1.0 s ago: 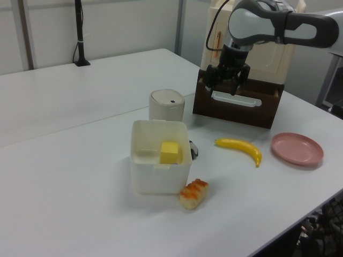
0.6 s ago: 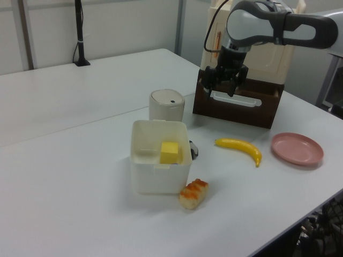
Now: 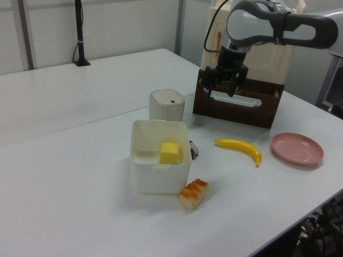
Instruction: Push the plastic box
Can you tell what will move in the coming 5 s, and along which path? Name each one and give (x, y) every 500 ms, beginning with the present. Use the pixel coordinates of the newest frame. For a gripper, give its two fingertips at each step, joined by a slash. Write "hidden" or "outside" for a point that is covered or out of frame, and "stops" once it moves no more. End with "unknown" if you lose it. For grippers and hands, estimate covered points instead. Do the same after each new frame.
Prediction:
translucent white plastic box: (161, 156) (161, 156) (161, 156) (161, 156) (161, 156) (161, 156) (160, 156) (153, 155) (140, 155) (129, 155) (128, 155)
yellow cube: (169, 153) (169, 153) (169, 153) (169, 153) (169, 153) (169, 153) (169, 153) (165, 152) (152, 152) (143, 152) (143, 152)
gripper: (229, 96)/(208, 98) (225, 100)/(204, 104) (219, 109)/(206, 118) (214, 119)/(211, 131) (209, 132)/(208, 147) (206, 137)/(206, 151) (195, 138)/(196, 153) (187, 136)/(187, 152) (173, 137)/(173, 154) (162, 131)/(162, 148) (168, 119)/(168, 136)

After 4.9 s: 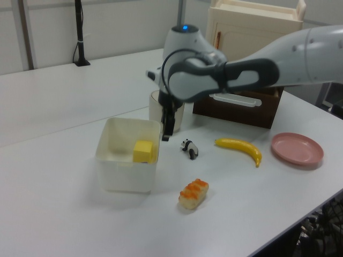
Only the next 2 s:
gripper: (164, 122)/(165, 140) (205, 98)/(198, 113) (225, 98)/(206, 105) (230, 105)/(209, 109) (231, 105)/(210, 108)

